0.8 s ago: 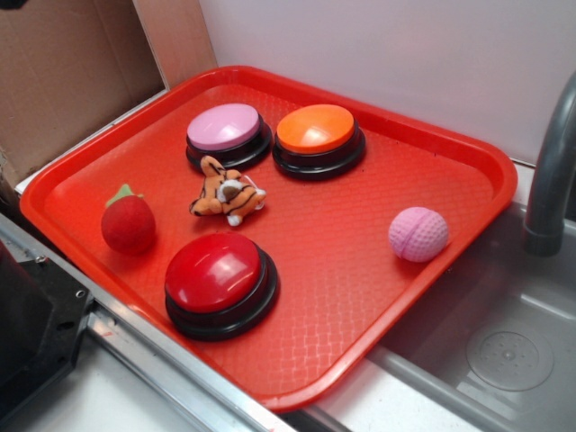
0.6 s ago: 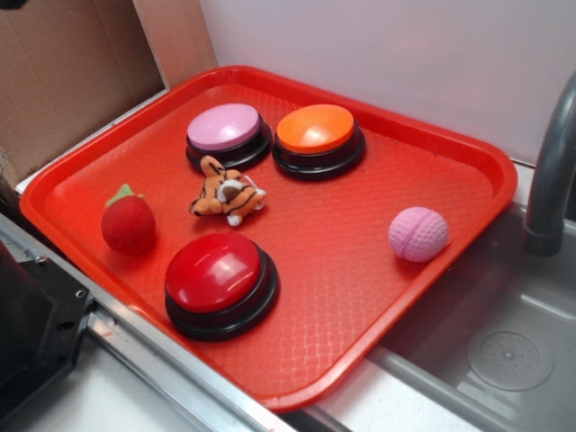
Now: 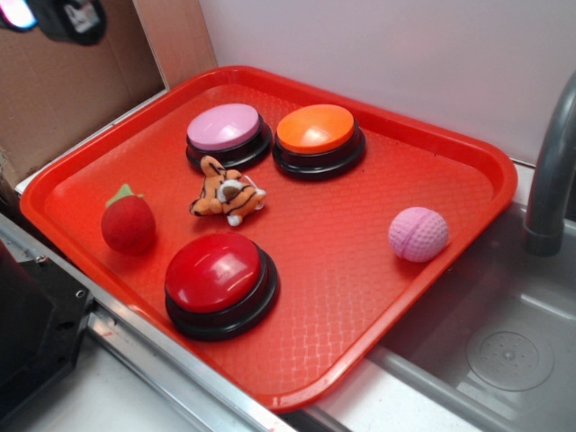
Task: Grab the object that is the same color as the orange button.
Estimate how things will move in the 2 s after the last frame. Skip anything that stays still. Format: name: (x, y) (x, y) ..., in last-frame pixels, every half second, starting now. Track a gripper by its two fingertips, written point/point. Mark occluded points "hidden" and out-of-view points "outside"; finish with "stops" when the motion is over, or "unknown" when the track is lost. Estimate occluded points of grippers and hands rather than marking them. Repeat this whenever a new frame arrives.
orange plush tiger: (227, 193) (226, 192) (221, 190) (214, 189) (193, 160)
robot's right gripper: (43, 36)/(97, 42) (161, 126)/(223, 130) (205, 188)/(265, 195) (206, 203)/(264, 213) (195, 182)/(237, 189)

